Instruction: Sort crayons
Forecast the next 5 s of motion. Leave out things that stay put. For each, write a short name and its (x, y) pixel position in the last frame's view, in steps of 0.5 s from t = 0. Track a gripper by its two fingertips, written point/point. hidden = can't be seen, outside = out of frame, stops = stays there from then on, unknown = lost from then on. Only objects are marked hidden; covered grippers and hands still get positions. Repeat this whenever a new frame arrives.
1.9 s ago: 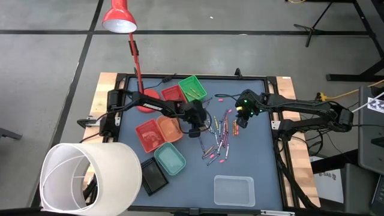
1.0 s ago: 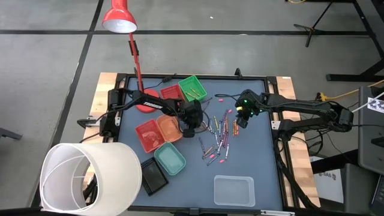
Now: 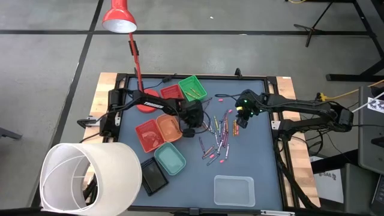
brown crayon: hidden hidden hidden (196, 132) (191, 132) (188, 135) (186, 138) stops
robot's left gripper: (199, 126)/(199, 126) (205, 123)/(205, 123) (215, 121)/(215, 122) (218, 106)/(218, 106) (221, 102)/(221, 102) (224, 99)/(225, 99) (218, 100)/(219, 101) (198, 115)/(198, 115) (185, 120)/(185, 120) (174, 124)/(174, 124) (172, 126)/(172, 127)
robot's right gripper: (236, 117)/(238, 113) (236, 117)/(238, 113) (230, 118)/(231, 114) (225, 113)/(227, 110) (220, 106)/(222, 104) (219, 104)/(221, 102) (225, 113)/(227, 110) (228, 112)/(230, 109) stops

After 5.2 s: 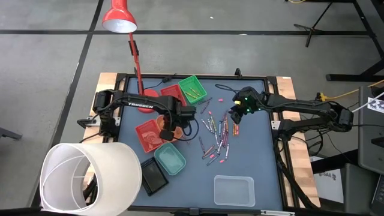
robot's left gripper: (172, 125)/(172, 128) (181, 125)/(180, 128) (182, 125)/(181, 128) (184, 125)/(183, 128) (184, 125)/(183, 128) (184, 124)/(183, 128) (185, 124)/(184, 128) (185, 124)/(185, 128) (189, 124)/(188, 127) stops
robot's right gripper: (229, 112)/(231, 109) (227, 112)/(228, 108) (224, 114)/(224, 109) (224, 115)/(223, 111) (225, 115)/(224, 111) (225, 115)/(224, 111) (227, 116)/(226, 112) stops

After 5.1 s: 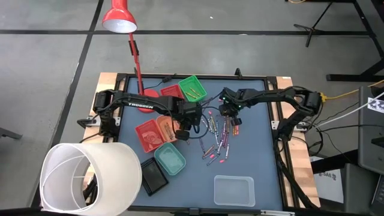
purple crayon: hidden hidden hidden hidden (235, 182) (231, 187) stops
robot's left gripper: (192, 124)/(191, 127) (192, 124)/(192, 127) (197, 123)/(197, 126) (199, 122)/(198, 126) (205, 134)/(204, 138) (206, 140)/(204, 143) (206, 143)/(204, 146) (204, 144)/(202, 147) (203, 145)/(202, 146) (203, 145)/(203, 145) (211, 143)/(211, 143)
robot's right gripper: (226, 114)/(226, 113) (225, 122)/(224, 121) (226, 146)/(226, 146) (234, 172)/(234, 171) (241, 184)/(240, 183) (240, 185)/(239, 181) (239, 184)/(238, 180) (239, 184)/(237, 179) (236, 180)/(235, 176) (230, 172)/(229, 167) (226, 160)/(225, 155)

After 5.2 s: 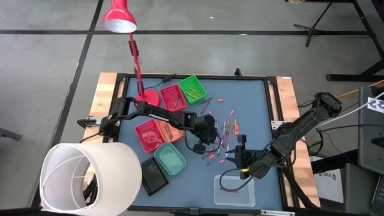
purple crayon: hidden hidden hidden (227, 148) (228, 148) (228, 148) (229, 149) (229, 165) (235, 183) (237, 187) (237, 188)
robot's left gripper: (214, 142)/(214, 143) (223, 144)/(223, 145) (226, 145)/(226, 145) (227, 149)/(227, 149) (227, 149)/(227, 149) (227, 148)/(227, 148) (226, 146)/(225, 150) (224, 145)/(223, 149) (224, 145)/(223, 150) (223, 140)/(222, 144) (216, 125)/(216, 129)
robot's right gripper: (226, 158)/(226, 153) (228, 155)/(228, 150) (230, 151)/(230, 146) (230, 151)/(230, 146) (230, 150)/(230, 147) (230, 150)/(230, 149) (229, 153)/(229, 152) (230, 165)/(230, 164) (240, 182)/(240, 181) (241, 184)/(241, 183) (241, 186)/(240, 181)

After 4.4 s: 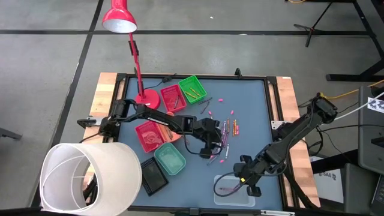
purple crayon: (228, 189) (228, 189) (228, 189) (226, 197) stops
white crayon: hidden hidden (206, 125) (206, 125) (206, 125) (205, 124) (199, 125) (191, 125) (184, 128) (179, 143) (175, 154)
robot's left gripper: (223, 143)/(222, 147) (218, 126)/(218, 130) (206, 123)/(206, 127) (206, 122)/(205, 125) (203, 123)/(203, 126) (201, 125)/(201, 126) (201, 125)/(201, 125) (196, 122)/(196, 122) (180, 128)/(180, 128) (176, 144)/(176, 145) (173, 155)/(172, 155)
robot's right gripper: (241, 184)/(241, 183) (242, 186)/(241, 183) (241, 185)/(240, 180) (239, 177)/(237, 171) (234, 154)/(233, 148) (228, 130)/(228, 125) (228, 119)/(228, 114) stops

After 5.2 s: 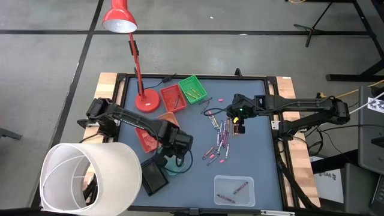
red plastic tray: (150, 136) (150, 136) (150, 136) (150, 136) (150, 136) (150, 136) (143, 137) stops
robot's left gripper: (173, 154)/(172, 154) (177, 153)/(176, 155) (193, 145)/(191, 147) (194, 141)/(193, 143) (190, 143)/(189, 145) (189, 142)/(188, 144) (189, 143)/(189, 143) (194, 139)/(194, 139) (177, 135)/(177, 135) (167, 131)/(167, 131) (167, 131)/(167, 131)

